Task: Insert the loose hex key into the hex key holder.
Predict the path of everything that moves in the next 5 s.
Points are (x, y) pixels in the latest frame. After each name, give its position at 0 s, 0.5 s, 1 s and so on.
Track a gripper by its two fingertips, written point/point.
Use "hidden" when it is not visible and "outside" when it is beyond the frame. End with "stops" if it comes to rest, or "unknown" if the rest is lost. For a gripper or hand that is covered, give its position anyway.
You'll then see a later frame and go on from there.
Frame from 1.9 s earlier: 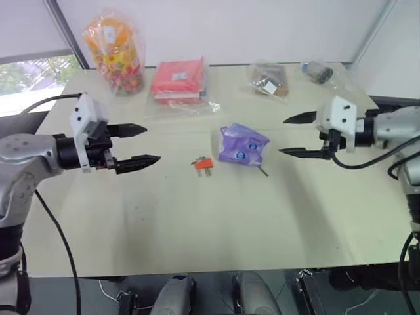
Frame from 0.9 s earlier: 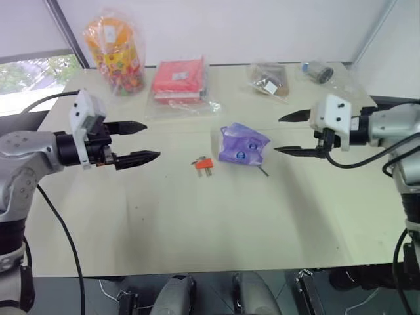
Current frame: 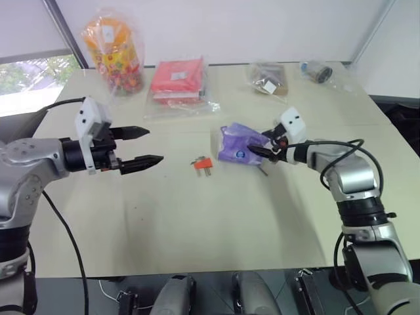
purple tissue pack: (243, 144) (238, 146) (237, 146) (316, 144) (395, 141) (391, 149) (388, 158) (382, 157) stops
orange hex key holder: (203, 165) (203, 165) (203, 165) (201, 165) (198, 165) (198, 165) (198, 165) (198, 165) (195, 165) (193, 166) (192, 167)
L-shaped metal hex key: (258, 166) (258, 166) (258, 166) (255, 166) (252, 165) (253, 166) (254, 166) (251, 166) (249, 165) hidden hidden
left gripper: (150, 132)/(164, 157) (152, 131)/(166, 157) (152, 132)/(167, 157) (155, 131)/(170, 156) (157, 129)/(173, 155) (157, 128)/(172, 154) (156, 128)/(172, 153) (153, 132)/(169, 156) (150, 133)/(167, 157) stops
right gripper: (260, 134)/(246, 146) (248, 146)/(235, 163) (244, 153)/(241, 157) (314, 143)/(311, 147) (385, 134)/(381, 137) (333, 133)/(319, 143) (262, 129)/(249, 148) (225, 135)/(220, 159) (211, 143)/(210, 167) (203, 148)/(201, 172) (198, 152)/(194, 176)

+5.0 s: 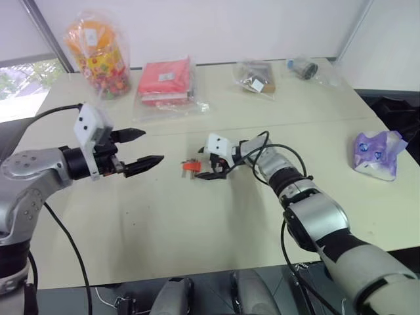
purple tissue pack: (380, 156) (380, 156) (380, 156) (380, 156) (380, 156) (380, 156) (380, 156) (380, 156) (388, 161) (388, 161) (385, 159)
orange hex key holder: (192, 167) (191, 166) (207, 136) (199, 125) (191, 113) (184, 104) (184, 108) (184, 112) stops
L-shaped metal hex key: hidden hidden (251, 165) (251, 165) (251, 165) (251, 165) (251, 165) (251, 165) (255, 166) (254, 165) (249, 155)
left gripper: (146, 133)/(164, 157) (147, 133)/(165, 157) (146, 127)/(164, 150) (164, 118)/(176, 135) (181, 110)/(189, 119) (196, 104)/(199, 108) (194, 106)/(198, 110) (194, 110)/(197, 114) stops
right gripper: (198, 152)/(194, 176) (196, 159)/(194, 169) (209, 130)/(210, 135) (203, 117)/(205, 125) (198, 105)/(199, 116) (193, 95)/(195, 111) (220, 95)/(214, 119) (249, 107)/(236, 134) (250, 151)/(239, 171) (249, 156)/(243, 167) (243, 148)/(242, 151)

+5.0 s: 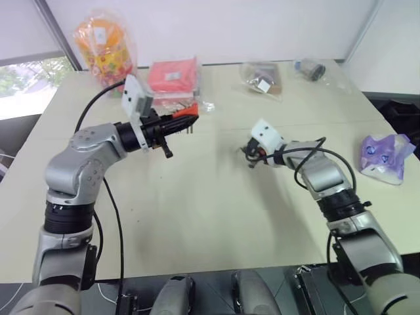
purple tissue pack: (385, 159) (385, 159) (385, 159) (385, 159) (385, 159) (385, 159) (387, 160) (391, 164) stops
orange hex key holder: (186, 114) (187, 110) (189, 106) (190, 104) (191, 104) (192, 102) (197, 104) (215, 130) (228, 156) (241, 183) (241, 182)
L-shaped metal hex key: (249, 155) (228, 121) (206, 87) (195, 69) (197, 73) (199, 90) (205, 106) (222, 131) (235, 157) (247, 183) (248, 183)
left gripper: (196, 113)/(199, 116) (197, 109)/(201, 112) (199, 105)/(202, 109) (200, 103)/(204, 106) (201, 103)/(204, 105) (201, 100)/(204, 103) (206, 103)/(209, 106) (226, 127)/(229, 129) (243, 150)/(246, 153) (261, 174)/(264, 176) (210, 164)/(224, 170)
right gripper: (243, 148)/(242, 151) (225, 111)/(223, 114) (206, 73)/(203, 76) (196, 52)/(193, 56) (199, 55)/(195, 59) (201, 72)/(188, 84) (238, 113)/(221, 129) (279, 143)/(263, 160) (283, 145)/(267, 164) (288, 148)/(271, 169) (285, 149)/(269, 170)

